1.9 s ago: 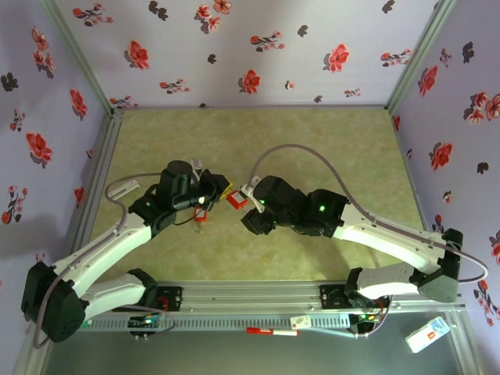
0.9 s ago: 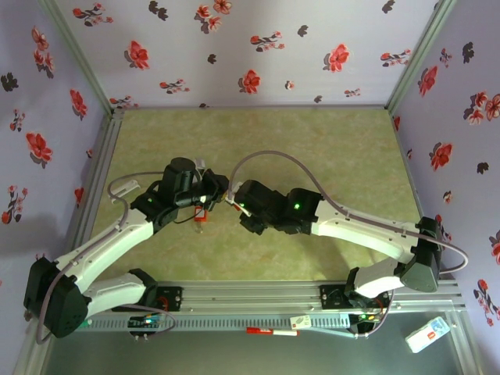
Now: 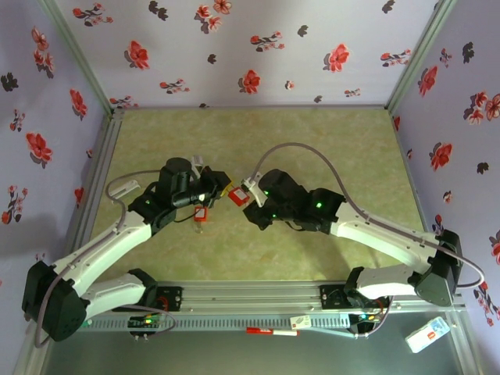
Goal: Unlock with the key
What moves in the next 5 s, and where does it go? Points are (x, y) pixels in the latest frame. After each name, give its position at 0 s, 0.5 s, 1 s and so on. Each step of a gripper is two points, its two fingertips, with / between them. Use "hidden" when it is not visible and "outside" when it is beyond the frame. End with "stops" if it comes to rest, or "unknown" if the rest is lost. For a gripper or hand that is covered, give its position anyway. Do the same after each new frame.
red padlock: (236, 195) (236, 190) (235, 185) (233, 181) (231, 176) (232, 172) (233, 172) (235, 169) (235, 162) (233, 156) (229, 152)
small key with ring: (248, 205) (248, 201) (248, 197) (247, 193) (246, 188) (248, 184) (248, 184) (248, 182) (247, 175) (244, 169) (241, 166)
robot's left gripper: (233, 181)/(233, 180) (233, 174)/(233, 173) (233, 169)/(233, 168) (230, 177)/(230, 176) (224, 157)/(224, 157) (225, 155)/(226, 154) (226, 155)/(227, 154) (230, 153)/(230, 152) (231, 149)/(231, 149) (233, 136)/(233, 136) (225, 133)/(225, 133)
robot's right gripper: (247, 209)/(250, 207) (245, 206)/(248, 205) (245, 203)/(249, 202) (254, 192)/(266, 191) (254, 181)/(259, 187) (252, 178)/(254, 183) (249, 182)/(249, 184) (249, 182)/(249, 183) (248, 178)/(248, 179) (247, 167)/(247, 167) (243, 163)/(243, 163)

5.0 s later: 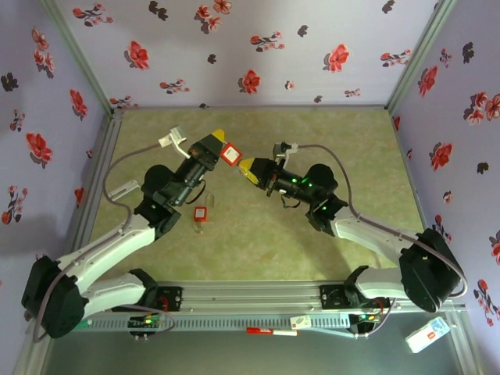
red padlock: (229, 152) (223, 162) (225, 179) (228, 187) (230, 200) (237, 210) (234, 217) (232, 222) (238, 225) (242, 227) (242, 227)
small key with ring: (241, 166) (237, 173) (238, 192) (238, 201) (238, 215) (240, 227) (233, 234) (228, 237) (232, 240) stops
robot's left gripper: (225, 133)/(225, 133) (217, 146)/(218, 146) (220, 160)/(221, 160) (220, 170)/(221, 169) (224, 182)/(225, 181) (239, 192)/(240, 192) (237, 205)/(238, 205) (235, 209)/(236, 210) (244, 213)/(244, 213) (248, 214)/(258, 217) (241, 190)/(258, 190)
robot's right gripper: (243, 163)/(243, 163) (237, 168)/(237, 168) (246, 165)/(245, 175) (253, 178)/(264, 188) (251, 198)/(268, 201) (274, 204)/(292, 209) (279, 208)/(296, 213) (283, 209)/(301, 215) (291, 215)/(308, 220) (293, 221)/(310, 226) (284, 230)/(299, 237)

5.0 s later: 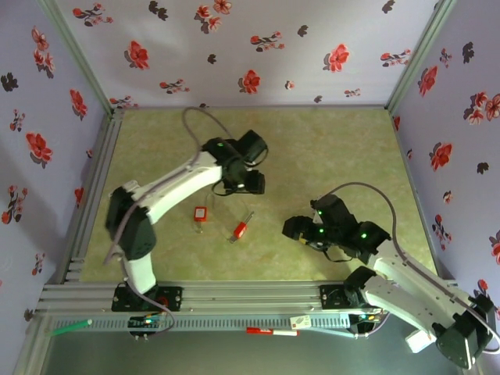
small key with ring: (233, 239) (233, 239) (233, 239) (232, 239) (230, 239) hidden hidden hidden (246, 221) (256, 221) hidden
robot's left gripper: (241, 190)/(258, 190) (223, 224)/(241, 229) (229, 226)/(245, 231) (235, 231)/(242, 234) (234, 218)/(238, 221) (226, 203)/(229, 208) (234, 205)/(235, 210) (244, 214)/(246, 219) (254, 210)/(258, 214) (265, 210)/(269, 214) (271, 213)/(275, 217)
robot's right gripper: (285, 230)/(300, 237) (278, 219)/(294, 227) (285, 217)/(300, 226) (287, 218)/(302, 227) (284, 207)/(295, 221) (274, 199)/(282, 215) (278, 199)/(286, 216) (299, 197)/(308, 214) (293, 201)/(295, 207) (278, 201)/(279, 203) (276, 187)/(277, 195)

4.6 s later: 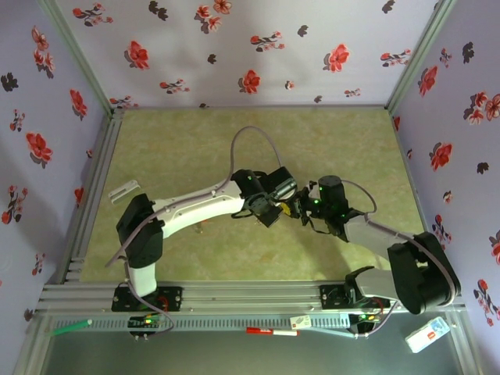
small key with ring: (258, 222) hidden hidden hidden hidden hidden hidden (231, 226) (221, 221) stops
robot's left gripper: (267, 211)/(271, 215) (270, 214)/(274, 218) (269, 218)/(273, 222) (258, 217)/(261, 221) (222, 201)/(225, 205) (232, 206)/(235, 211) (240, 223)/(243, 227) (236, 218)/(239, 221) (223, 208)/(231, 221) (223, 202)/(246, 214) (218, 201)/(239, 209)
robot's right gripper: (278, 201)/(279, 203) (276, 187)/(276, 195) (276, 193)/(277, 201) (275, 197)/(277, 206) (270, 192)/(274, 200) (281, 200)/(288, 209) (288, 204)/(295, 215) (289, 204)/(297, 214) (290, 200)/(298, 211) (296, 200)/(303, 212) (300, 209)/(307, 222)

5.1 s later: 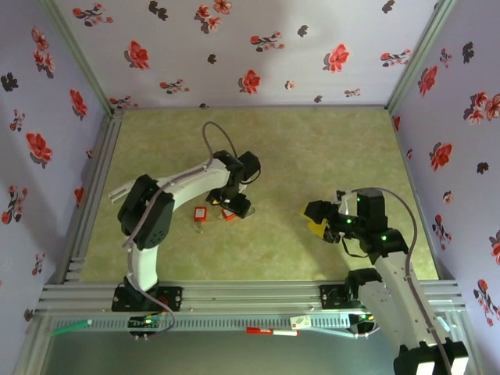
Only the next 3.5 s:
small key with ring: (220, 218) (220, 218) (225, 223) (232, 225) stops
robot's left gripper: (218, 204)/(238, 214) (221, 209)/(234, 218) (222, 215)/(234, 219) (225, 213)/(242, 213) (170, 145)/(202, 142) (116, 186)/(145, 177) (136, 187)/(162, 183) (139, 174)/(165, 172)
robot's right gripper: (301, 211)/(308, 224) (303, 215)/(310, 228) (302, 214)/(310, 228) (301, 214)/(308, 228) (307, 192)/(321, 205) (335, 161)/(362, 170) (345, 168)/(375, 174) (344, 180)/(370, 188)

